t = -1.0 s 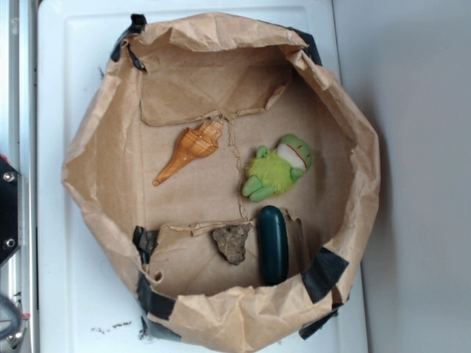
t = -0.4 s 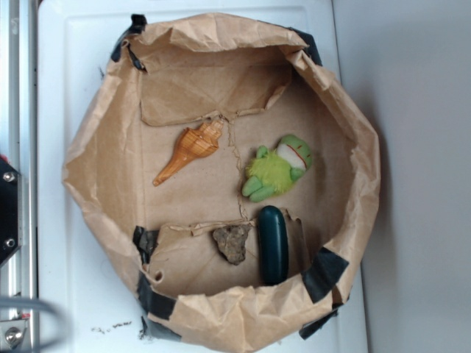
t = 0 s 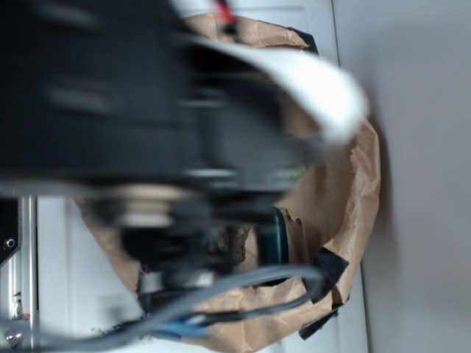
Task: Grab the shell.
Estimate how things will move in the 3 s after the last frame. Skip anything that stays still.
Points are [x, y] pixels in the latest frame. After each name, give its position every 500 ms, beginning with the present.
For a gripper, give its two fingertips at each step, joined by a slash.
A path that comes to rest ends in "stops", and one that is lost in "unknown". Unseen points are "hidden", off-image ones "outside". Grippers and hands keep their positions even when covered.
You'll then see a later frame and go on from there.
orange spiral seashell: hidden hidden [193, 149] [195, 152] [208, 166] [199, 174] [190, 169]
brown rock: [232, 242] hidden [232, 242] [232, 244] [233, 255] [234, 257] [236, 258]
black robot gripper: [180, 143]/[184, 232] [214, 143]/[216, 226] [197, 121]/[202, 199] [197, 126]/[203, 187] [206, 149]/[211, 187] [195, 154]/[201, 192] [184, 147]/[191, 190]

